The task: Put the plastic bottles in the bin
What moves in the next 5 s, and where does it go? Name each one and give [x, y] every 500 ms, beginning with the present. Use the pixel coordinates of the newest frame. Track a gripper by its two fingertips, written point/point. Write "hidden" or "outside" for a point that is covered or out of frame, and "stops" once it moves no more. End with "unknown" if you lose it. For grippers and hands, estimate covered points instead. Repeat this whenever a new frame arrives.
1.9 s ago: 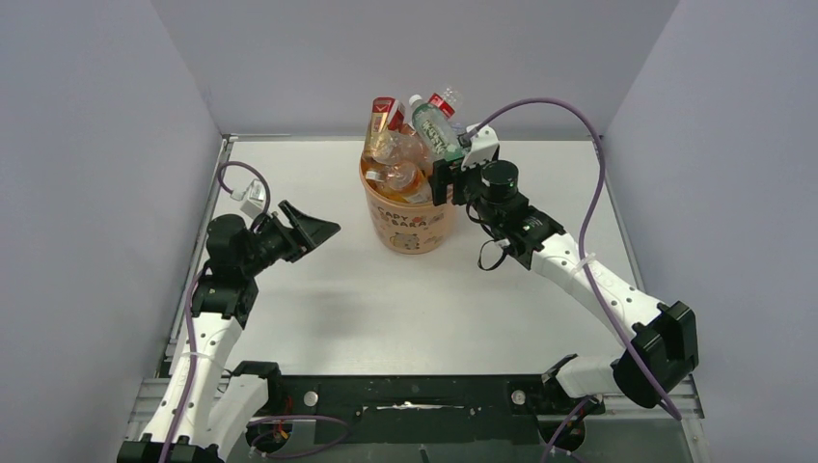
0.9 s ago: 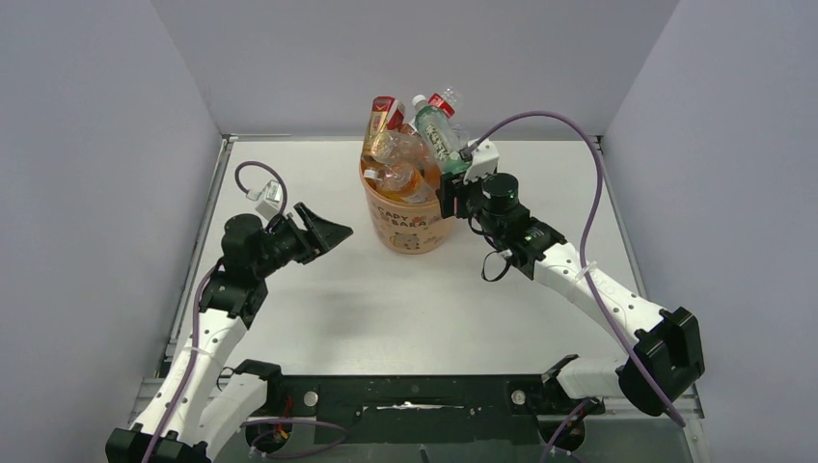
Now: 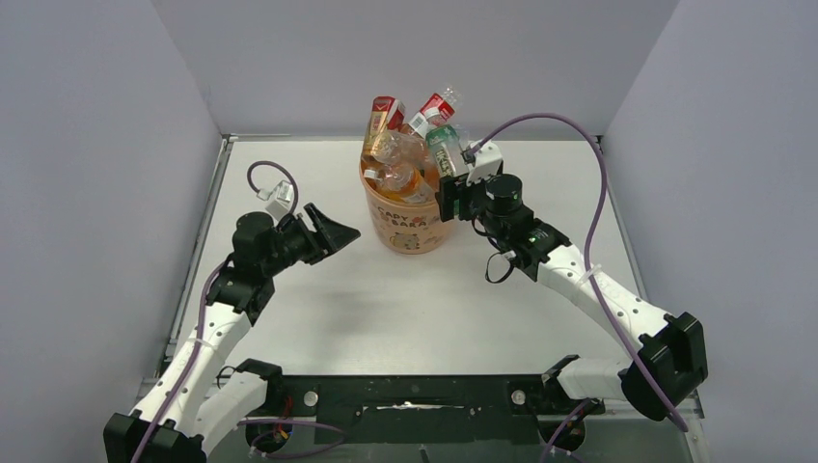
green-label plastic bottle: [447, 156] [448, 149] [450, 140] [448, 129] [445, 122] [437, 128] [438, 131] [440, 137] [442, 141] [456, 166] [437, 192]
robot's left gripper: [344, 239]/[357, 232] [347, 238]/[360, 231] [350, 238]/[363, 233] [352, 240]/[365, 233] [354, 236]/[367, 230] [356, 237]/[369, 231] [359, 239]/[372, 234] [365, 242]/[378, 237] [365, 240]/[378, 236] [360, 220]/[374, 217] [340, 196]/[363, 204]
robot's right gripper: [438, 194]/[467, 184] [444, 192]/[462, 186] [446, 184]/[463, 178] [441, 155]/[459, 151] [429, 158]/[457, 154] [433, 164]/[458, 161] [446, 157]/[470, 154] [446, 169]/[469, 164] [446, 171]/[465, 166] [470, 182]/[489, 177] [448, 209]/[462, 202]

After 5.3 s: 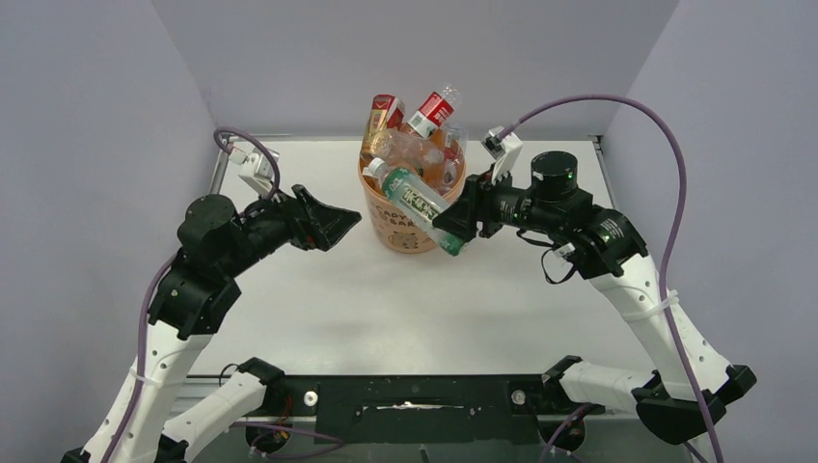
green-label plastic bottle: [415, 206] [410, 242] [418, 294] [424, 320] [427, 326] [430, 332] [433, 331] [437, 312] [439, 288] [447, 283] [452, 270]
robot's left gripper: [336, 208]/[359, 213] [313, 214]/[341, 226] [347, 241]/[370, 263] [412, 315]/[424, 350] [410, 315]/[420, 354] [405, 307]/[414, 343] [409, 316]/[413, 337] [417, 297]/[429, 317] [439, 281]/[451, 295] [464, 295]/[471, 308] [471, 300]/[477, 313]
robot's right gripper: [435, 219]/[448, 211] [424, 248]/[435, 241] [434, 307]/[443, 302] [436, 325]/[444, 320] [434, 327]/[440, 322] [434, 331]/[438, 326] [431, 325]/[437, 316] [455, 269]/[475, 263] [474, 271]/[493, 251] [468, 260]/[481, 237] [457, 259]/[464, 235]

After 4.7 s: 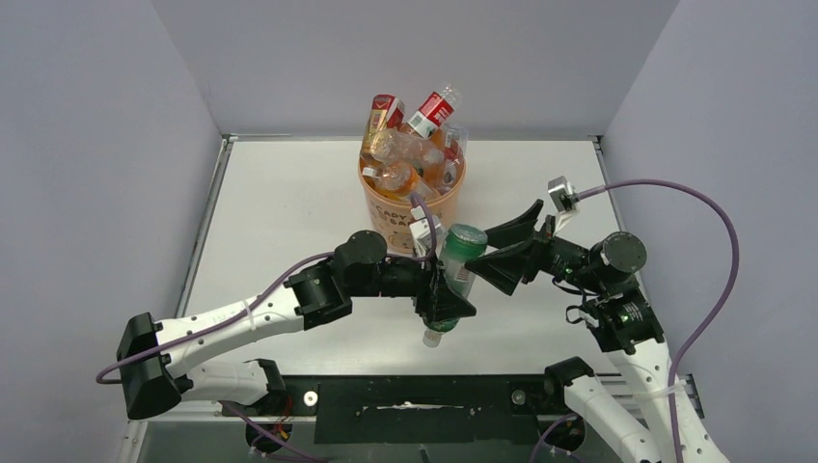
green-label plastic bottle: [451, 283] [453, 258] [455, 234] [465, 166] [461, 158] [456, 150] [453, 150] [450, 152] [446, 158] [442, 168] [441, 171]
amber bottle with red and gold label: [381, 133] [381, 133] [381, 133] [381, 133] [381, 133] [381, 133] [381, 130] [382, 127] [374, 123] [320, 165] [284, 207]
orange-label plastic bottle: [401, 183] [401, 183] [401, 183] [401, 183] [401, 183] [401, 183] [401, 183] [399, 182] [393, 176] [388, 176] [386, 176]
robot's left gripper: [469, 295]/[475, 309] [470, 300]/[476, 313] [428, 260]/[445, 281] [364, 242]/[392, 257] [348, 240]/[379, 252] [349, 241]/[381, 252] [351, 241]/[383, 253] [354, 242]/[386, 255] [357, 243]/[388, 256] [359, 243]/[390, 256] [333, 208]/[373, 211]
robot's right gripper: [465, 258]/[474, 234] [452, 254]/[456, 239] [454, 203]/[468, 190] [463, 138]/[486, 128] [462, 108]/[488, 98] [449, 125]/[474, 116] [441, 128]/[466, 118] [438, 131]/[463, 120] [433, 136]/[457, 124] [425, 172]/[459, 153] [445, 165]/[484, 147]

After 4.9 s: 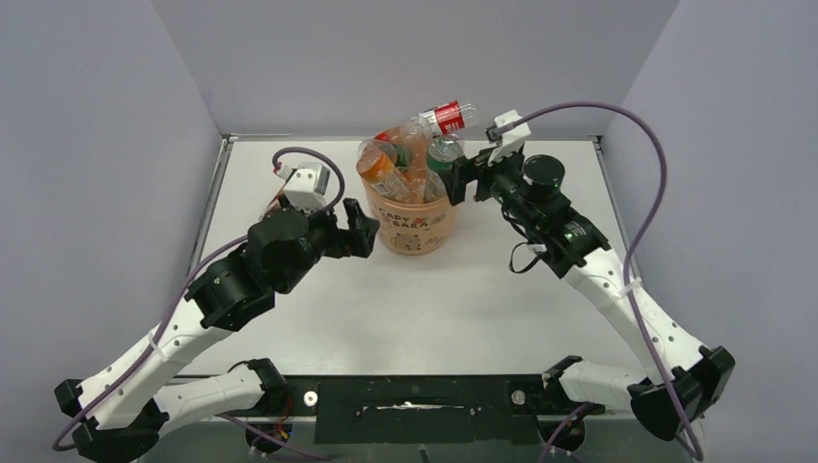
amber bottle with red and gold label: [284, 205] [288, 221] [291, 232] [291, 229] [295, 216] [301, 186] [323, 90] [408, 113] [425, 135] [429, 163] [426, 159]
robot's left gripper: [337, 215]/[376, 220] [265, 186]/[301, 174] [271, 230]/[304, 218] [263, 236]/[295, 223] [281, 242]/[299, 236] [281, 197]/[301, 190] [302, 110]/[323, 106] [403, 143]/[418, 145] [409, 157]/[426, 162] [403, 176]/[422, 181] [407, 188]/[429, 195]
robot's right gripper: [441, 170]/[478, 152] [466, 172]/[506, 157] [468, 191]/[508, 178] [471, 205]/[510, 191] [476, 210]/[515, 196] [480, 213]/[518, 200] [480, 214]/[518, 201] [480, 189]/[520, 175] [466, 137]/[501, 125] [451, 134]/[483, 124] [456, 144]/[488, 134]

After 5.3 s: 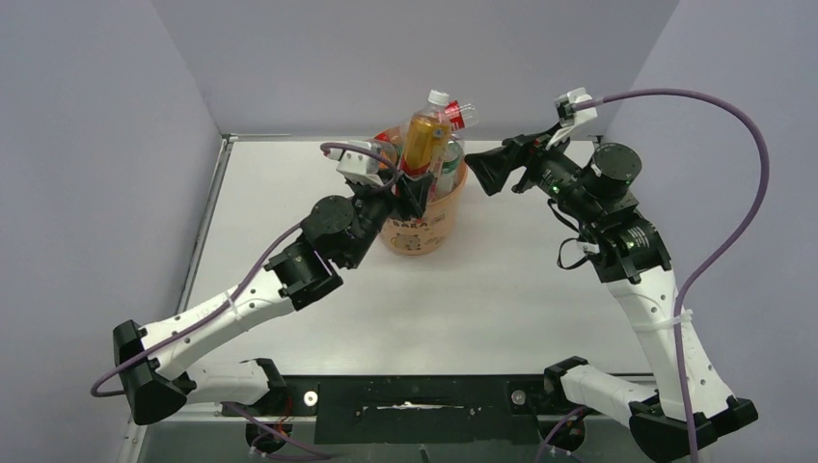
amber bottle with red and gold label: [423, 151] [420, 173] [417, 175] [424, 184] [443, 189] [444, 193] [440, 196] [435, 197] [426, 188] [418, 179] [411, 169]
robot's left gripper: [404, 168]/[428, 173] [397, 192]/[419, 196] [401, 194]/[424, 197] [407, 197]/[431, 200] [422, 200]/[447, 207] [437, 205]/[458, 218] [428, 211]/[449, 223] [413, 211]/[434, 222] [409, 208]/[430, 218] [389, 200]/[422, 213] [326, 202]/[360, 208]
robot's right gripper: [467, 154]/[502, 140] [465, 167]/[499, 153] [467, 180]/[501, 165] [466, 188]/[499, 174] [454, 194]/[481, 179] [444, 204]/[468, 180] [431, 201]/[450, 183] [426, 198]/[447, 180] [424, 191]/[440, 178] [429, 168]/[449, 158] [405, 167]/[428, 154]

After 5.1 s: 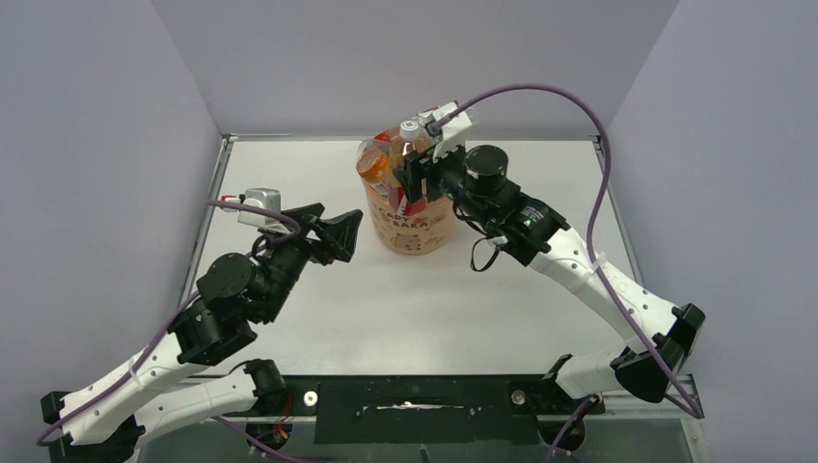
robot's left gripper: [326, 204]/[361, 210] [330, 205]/[364, 211] [339, 206]/[374, 213] [344, 207]/[379, 215] [344, 207]/[380, 215] [322, 206]/[359, 209] [290, 213]/[329, 205] [265, 227]/[296, 213] [260, 246]/[290, 236] stops
robot's right gripper: [398, 168]/[421, 154] [400, 168]/[425, 153] [403, 169]/[436, 151] [404, 169]/[441, 149] [411, 162]/[454, 142] [452, 163]/[499, 148] [542, 195]/[584, 205] [560, 227]/[595, 242] [558, 238]/[593, 251] stops

